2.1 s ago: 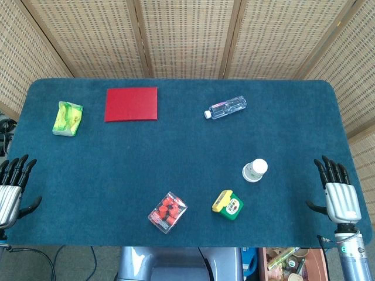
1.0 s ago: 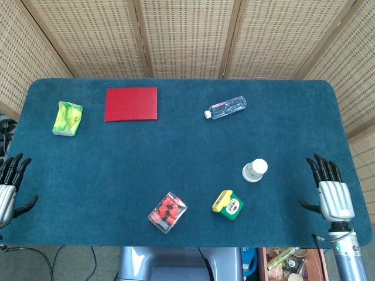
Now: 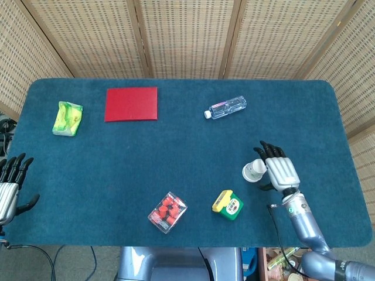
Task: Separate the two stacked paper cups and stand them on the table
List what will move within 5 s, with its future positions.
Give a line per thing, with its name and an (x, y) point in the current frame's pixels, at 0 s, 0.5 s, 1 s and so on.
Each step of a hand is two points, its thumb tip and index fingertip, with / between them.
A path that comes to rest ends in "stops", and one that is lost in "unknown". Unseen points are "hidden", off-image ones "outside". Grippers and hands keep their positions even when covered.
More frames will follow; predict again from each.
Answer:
white paper cup with green print: (255, 170) (255, 170) (254, 171) (251, 162) (248, 149) (245, 143) (243, 142) (240, 136) (229, 132) (215, 133) (211, 135)
white paper cup with blue flower: (254, 172) (254, 172) (253, 172) (249, 163) (246, 150) (242, 144) (240, 143) (237, 136) (225, 133) (212, 134) (208, 135)
left robot hand: (39, 195)/(33, 158) (40, 195)/(35, 159) (40, 194)/(34, 157) (42, 191)/(36, 155) (50, 185)/(43, 149) (67, 180)/(59, 143) (103, 171)/(94, 134) (126, 164)/(121, 130) (130, 160)/(127, 129) (138, 156)/(137, 130) (151, 153)/(152, 135)
right robot hand: (259, 187)/(254, 149) (255, 183)/(252, 153) (251, 181)/(250, 162) (248, 171)/(249, 153) (244, 157)/(247, 139) (239, 151)/(244, 132) (238, 150)/(242, 131) (235, 143)/(239, 125) (223, 139)/(229, 122) (209, 140)/(216, 122) (206, 141)/(211, 124)

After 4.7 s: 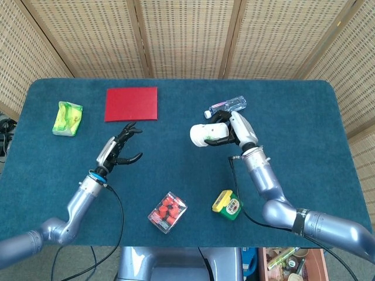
white paper cup with green print: (210, 134) (212, 135) (215, 136) (218, 136) (220, 138) (221, 138) (223, 139) (223, 140) (224, 141) stops
white paper cup with blue flower: (207, 135) (208, 136) (212, 136) (214, 137) (216, 138) (217, 139) (219, 140) (220, 141) (220, 142) stops
left robot hand: (142, 154)/(142, 131) (158, 152)/(158, 138) (172, 153)/(172, 140) (182, 152)/(182, 141) (187, 151)/(189, 143) (195, 153)/(197, 144) (201, 153)/(202, 146) (205, 154)/(205, 145) (208, 154)/(207, 143) stops
right robot hand: (205, 140)/(211, 123) (206, 142)/(212, 124) (210, 142)/(216, 124) (213, 143)/(218, 125) (215, 144)/(219, 127) (216, 145)/(220, 127) (218, 146)/(222, 128) (218, 147)/(223, 129) (219, 148)/(223, 131) stops

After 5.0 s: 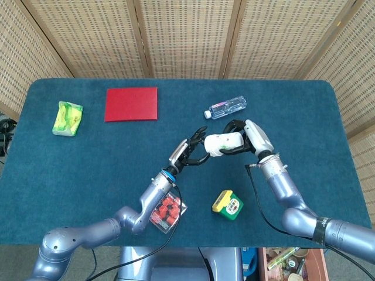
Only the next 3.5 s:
white paper cup with green print: (225, 143) (228, 142) (237, 138) (250, 144) (263, 159) (270, 171) (258, 176) (256, 177)
white paper cup with blue flower: (220, 144) (214, 145) (195, 142) (171, 142) (138, 153) (122, 170) (125, 175) (126, 176)
left robot hand: (209, 154)/(208, 143) (206, 155)/(204, 142) (189, 154)/(186, 141) (165, 154)/(161, 142) (133, 165)/(130, 157) (115, 179)/(119, 164) (104, 182)/(108, 151) (78, 189)/(79, 155)
right robot hand: (220, 150)/(224, 132) (223, 149)/(227, 132) (232, 145)/(236, 127) (245, 151)/(250, 133) (258, 166)/(263, 148) (266, 179)/(269, 161) (270, 186)/(272, 151) (279, 193)/(281, 154)

